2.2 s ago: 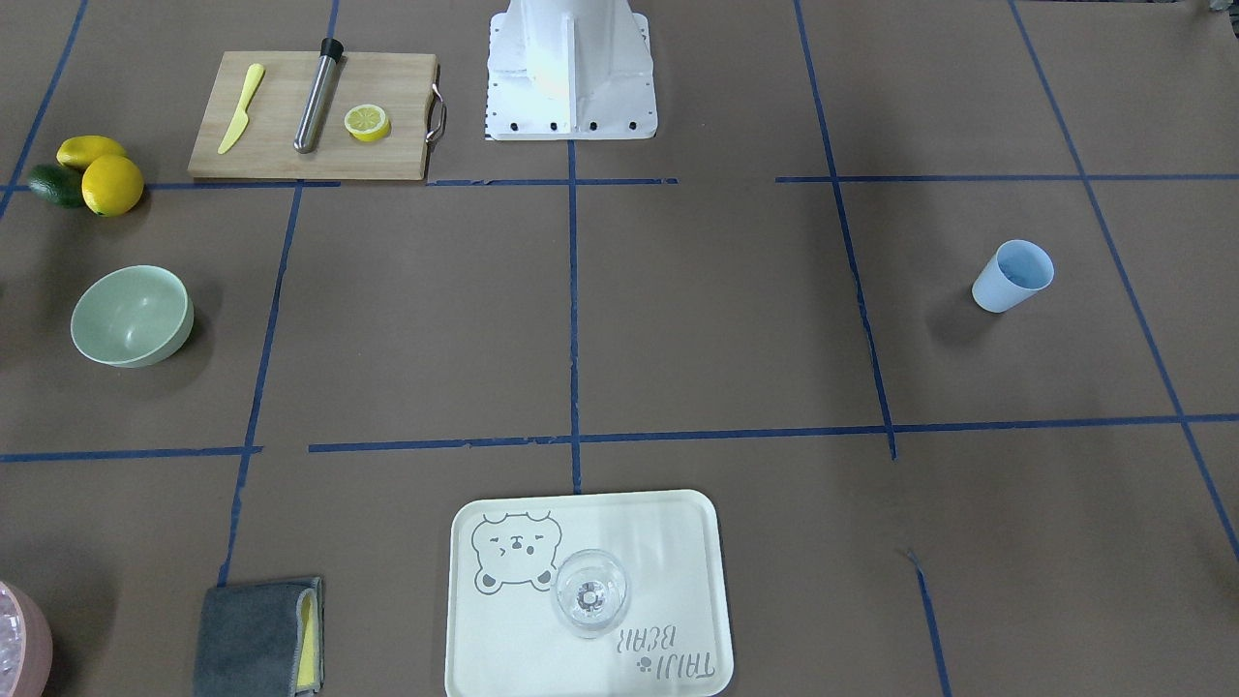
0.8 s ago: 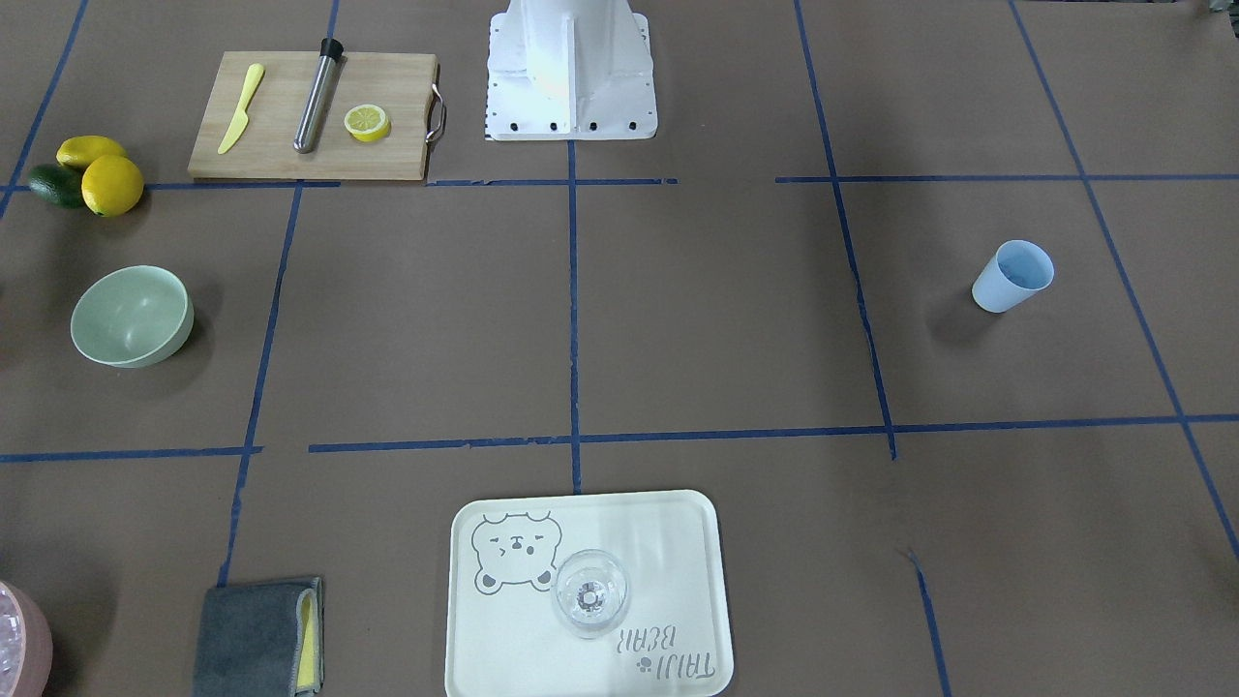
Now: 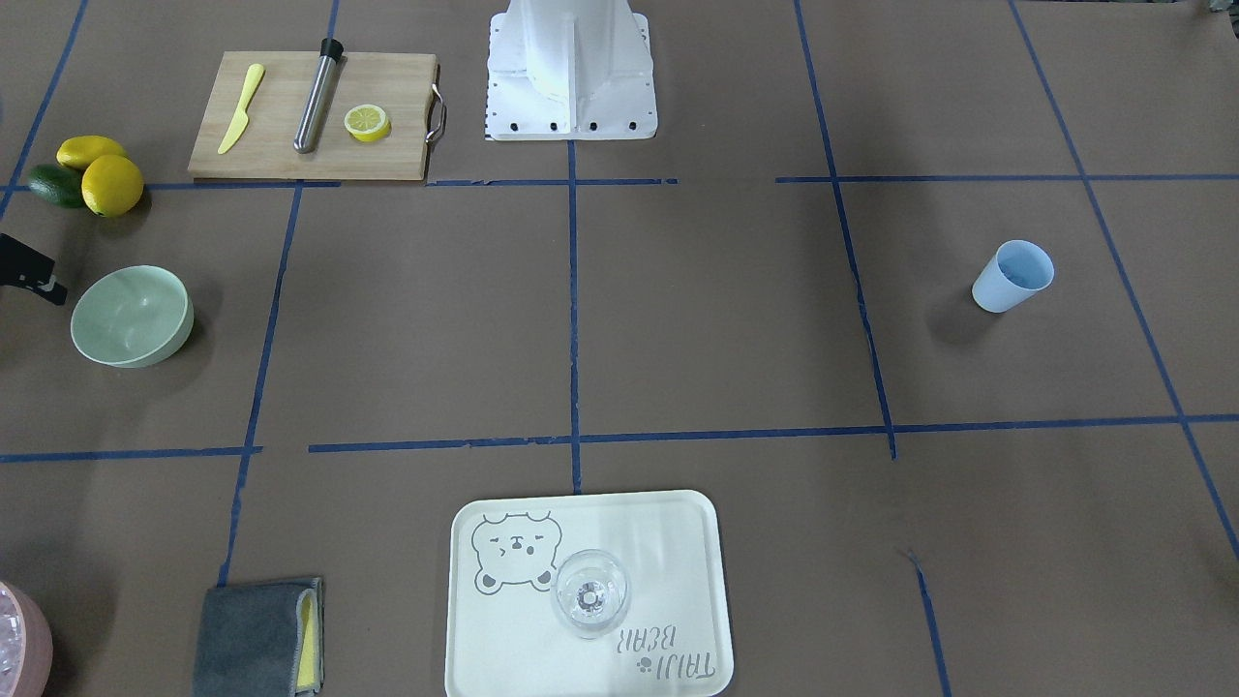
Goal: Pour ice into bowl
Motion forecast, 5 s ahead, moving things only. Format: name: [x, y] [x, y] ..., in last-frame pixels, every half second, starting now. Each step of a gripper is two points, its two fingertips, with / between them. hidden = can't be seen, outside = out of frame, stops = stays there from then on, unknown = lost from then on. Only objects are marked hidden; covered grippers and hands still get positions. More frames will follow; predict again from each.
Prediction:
light green bowl: [132, 318] [132, 318] [132, 318] [139, 314] [190, 301] [366, 280] [541, 260] [609, 259] [627, 268] [644, 276] [650, 279]
robot's left gripper: outside outside outside outside outside outside outside outside/[1229, 200] stops
robot's right gripper: [63, 299]/outside [114, 309]/[48, 317] [127, 314]/[68, 321] [106, 318]/[95, 320] [137, 309]/[133, 309] [319, 290]/[316, 290] [506, 255]/[503, 255] [584, 262]/[581, 262] [602, 266]/[600, 266] [607, 269]/[604, 268] [619, 270]/[592, 265]

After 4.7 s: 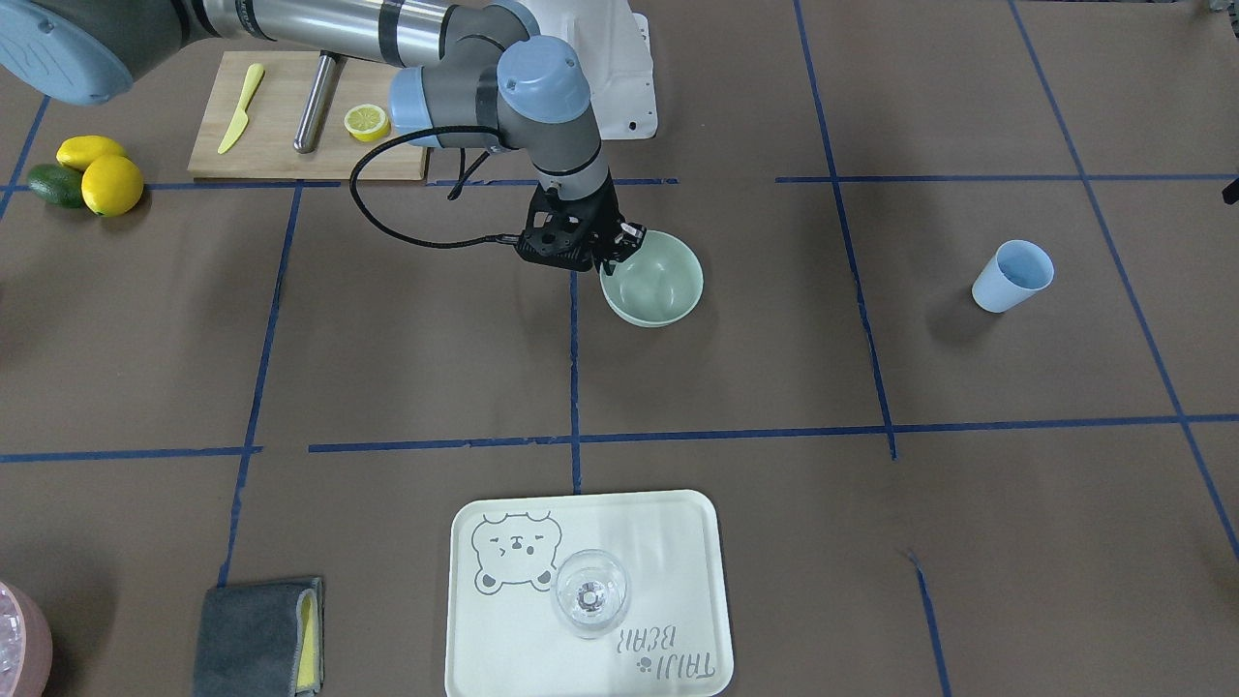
robot's left gripper: outside/[1228, 200] outside/[1224, 202] outside/[1204, 210] [1208, 222]/[1139, 204] [1196, 206]/[1125, 191] [1139, 215]/[1074, 209] [1104, 214]/[1042, 210] [1064, 219]/[1003, 219] [1040, 229]/[978, 232] [1038, 242]/[977, 245] [1033, 249]/[972, 253]
robot's right gripper: [609, 269]/[602, 268] [626, 269]/[582, 260] [561, 263]/[498, 251] [482, 283]/[418, 271] [474, 288]/[409, 277] [474, 290]/[409, 280] [475, 290]/[409, 280] [452, 295]/[384, 286] stops

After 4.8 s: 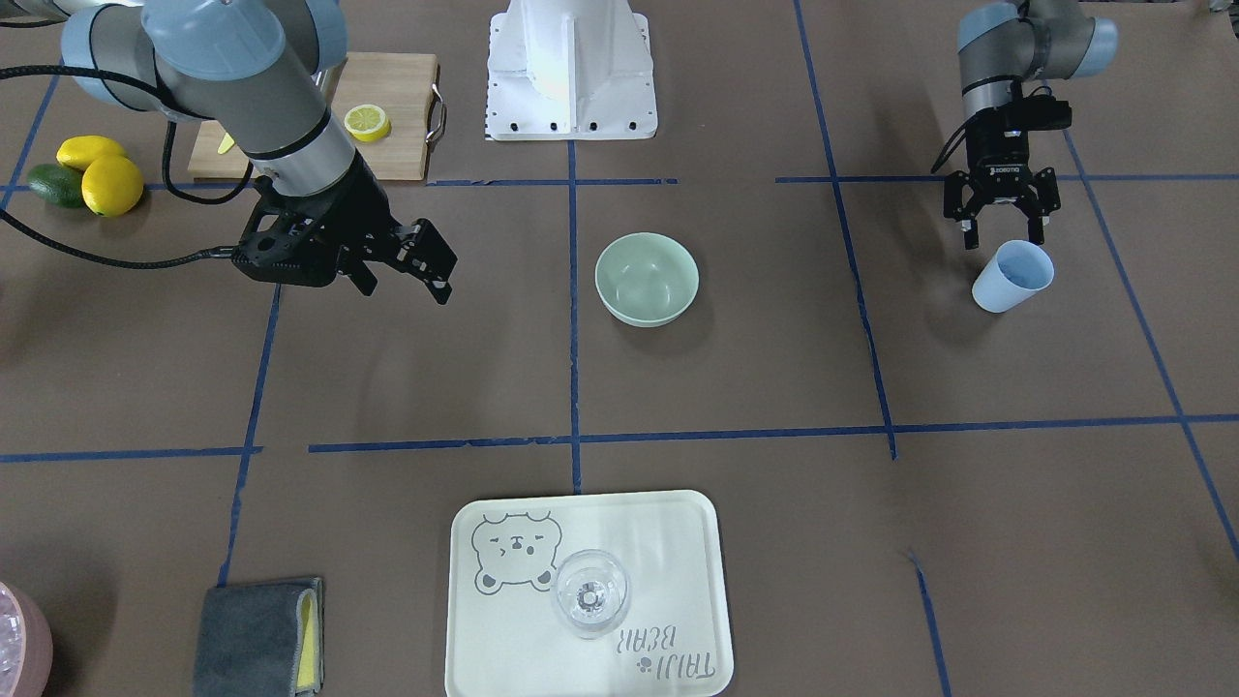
light blue cup: [1013, 275] [1013, 275] [1013, 275] [1017, 277] [1022, 279] [1024, 279] [1001, 285] [970, 294] [940, 302] [879, 290] [808, 275]
clear ice cubes: hidden hidden hidden hidden hidden hidden hidden hidden [929, 308] [877, 297] [808, 283]
robot's left gripper: [1035, 246]/[975, 250] [1033, 254]/[973, 258] [1041, 265]/[982, 272] [1045, 272]/[986, 280] [1046, 280]/[987, 289] [1049, 289]/[990, 300] [1048, 297]/[994, 307] [1044, 310]/[1000, 318] [977, 331]/[926, 333] [898, 327]/[843, 323] [834, 314]/[781, 303]
robot's right gripper: [444, 297]/[375, 290] [444, 297]/[375, 290] [443, 299]/[375, 292] [444, 298]/[376, 291] [444, 298]/[375, 291] [444, 298]/[376, 291] [444, 298]/[376, 291] [448, 300]/[380, 293] [451, 302]/[383, 295] [435, 305]/[367, 298] [361, 302]/[294, 291]

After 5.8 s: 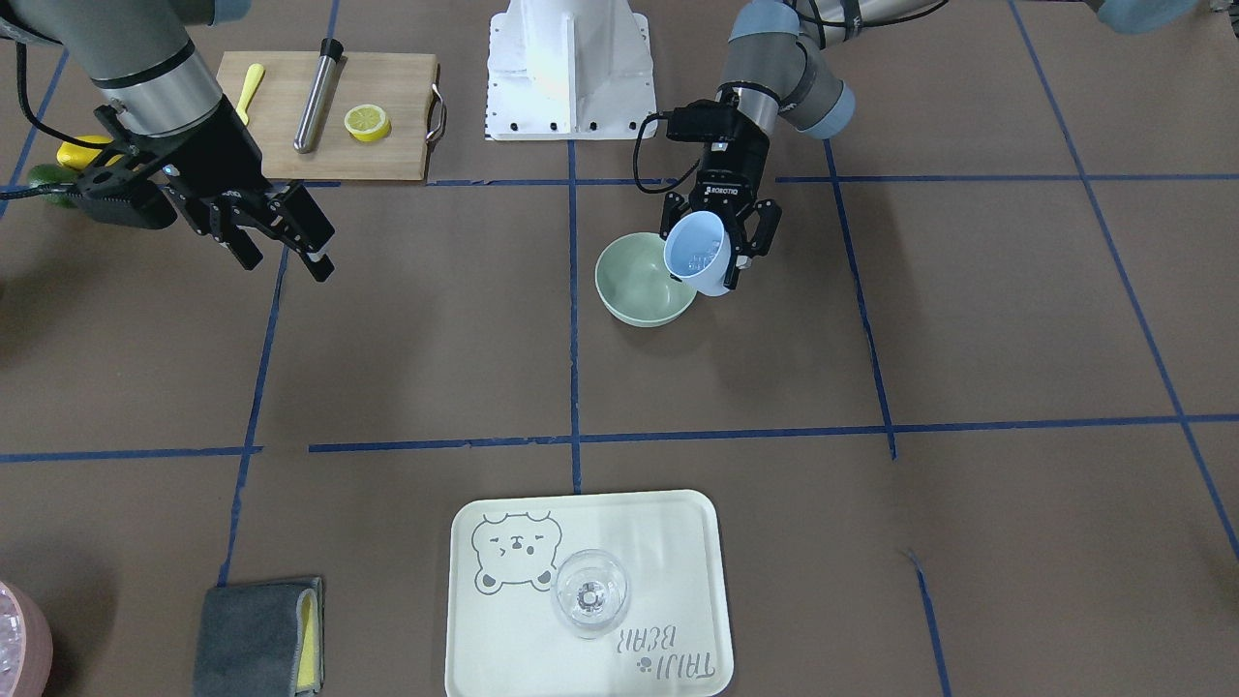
light blue cup: [699, 252] [697, 256] [695, 261] [696, 261] [695, 257] [725, 246] [758, 235] [827, 233] [946, 243] [1021, 255] [1036, 265]
clear ice cubes: [703, 261] hidden hidden hidden [644, 292] stops
robot's left gripper: [726, 290]/[680, 283] [719, 287]/[694, 288] [702, 285]/[705, 291] [688, 285]/[710, 291] [689, 282]/[711, 289] [708, 272]/[703, 280] [771, 273]/[717, 274] [840, 266]/[783, 260] [984, 266]/[932, 261] [1036, 286]/[989, 284] [1051, 293]/[1007, 293]

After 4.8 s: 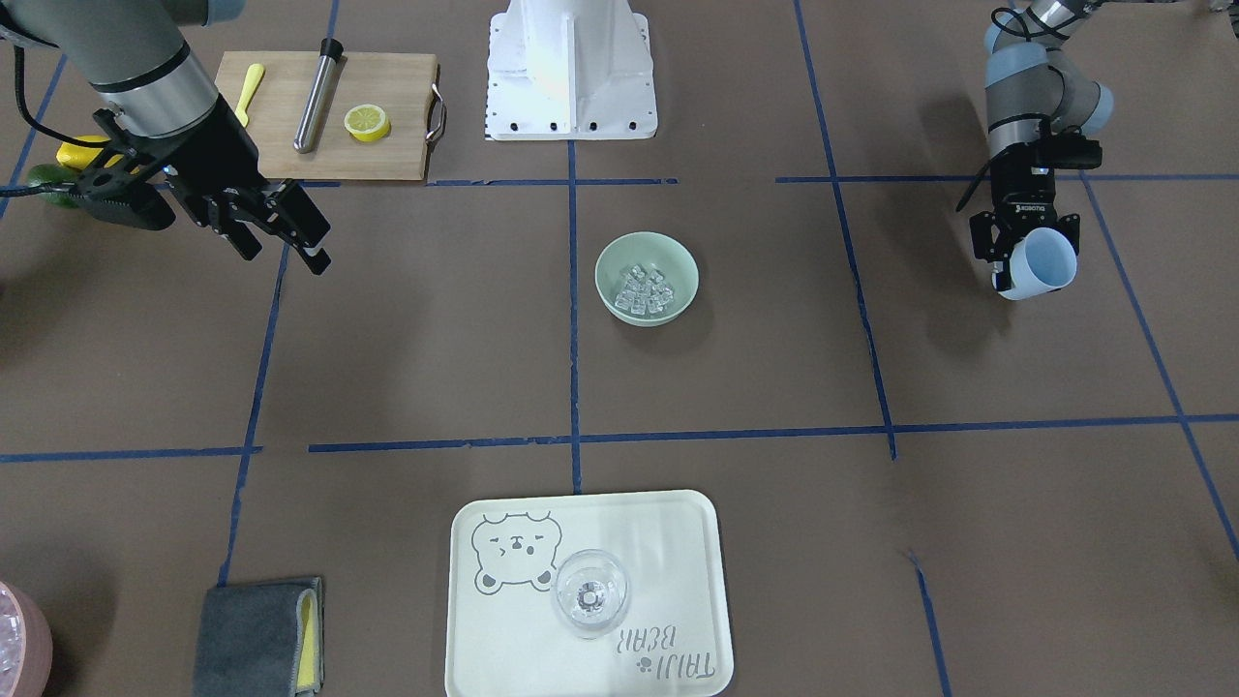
robot's left gripper: [1051, 291]/[1006, 291] [1045, 294]/[1000, 294] [1042, 296]/[998, 296] [1040, 298]/[995, 298] [1043, 294]/[987, 294] [1043, 284]/[982, 281] [1038, 262]/[978, 254] [1040, 235]/[982, 224] [1075, 205]/[1015, 189] [1102, 203]/[1041, 184] [1156, 240]/[1091, 222]
robot's right gripper: [323, 269]/[259, 257] [325, 267]/[262, 254] [325, 267]/[263, 254] [327, 266]/[265, 253] [329, 266]/[266, 253] [332, 265]/[269, 252] [338, 257]/[274, 246] [340, 245]/[277, 237] [364, 231]/[302, 222] [444, 198]/[380, 196] [533, 201]/[470, 202]

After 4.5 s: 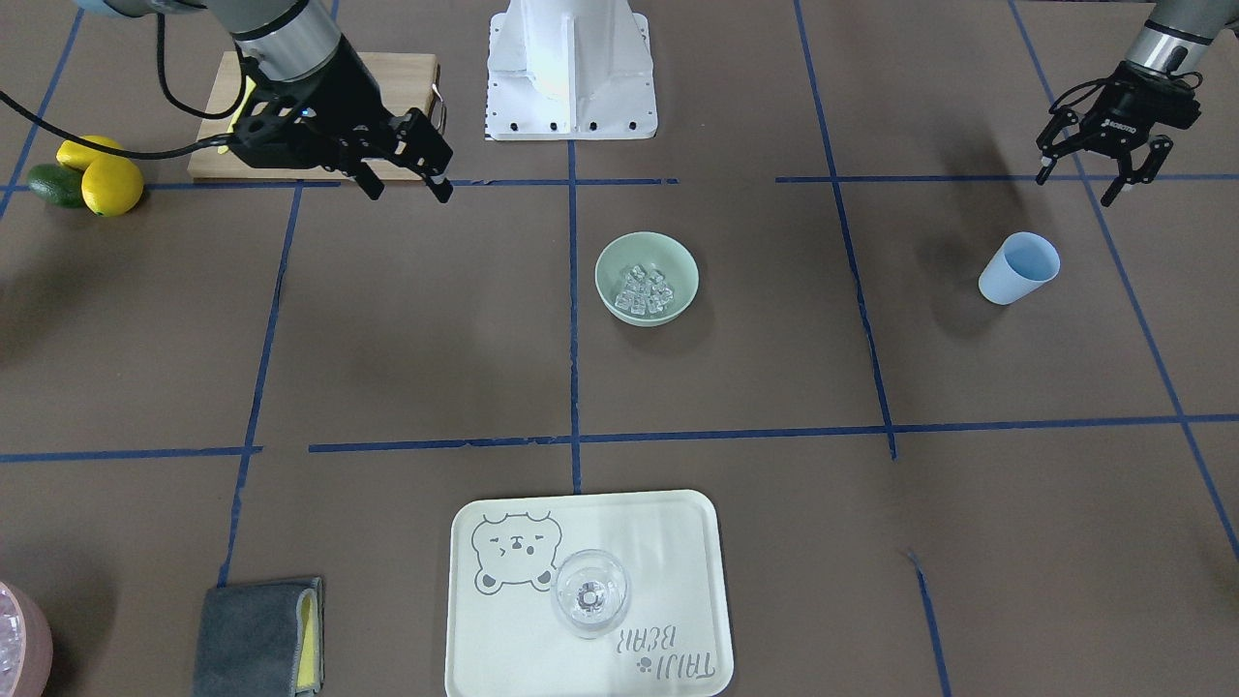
light green bowl: [647, 279] [647, 279] [647, 279] [647, 279] [647, 279] [647, 279] [640, 276] [613, 264] [581, 252] [435, 266] [289, 280]
clear ice cubes: [645, 290] [645, 290] [645, 290] [645, 290] [645, 290] [645, 290] [639, 288] [613, 275] [583, 264] [444, 277] [305, 290]
robot's left gripper: [1104, 205]/[1042, 186] [1161, 241]/[1095, 223] outside/[1184, 229] outside/[1217, 218] outside/[1220, 219] stops
robot's right gripper: [450, 197]/[386, 195] [538, 203]/[474, 203] [604, 242]/[541, 239] [631, 256]/[568, 252] [627, 262]/[564, 256] [632, 271]/[571, 265] [606, 276]/[592, 275] [599, 271]/[596, 271] [535, 254]/[531, 254] [390, 266]/[386, 266] [232, 290]/[228, 290]

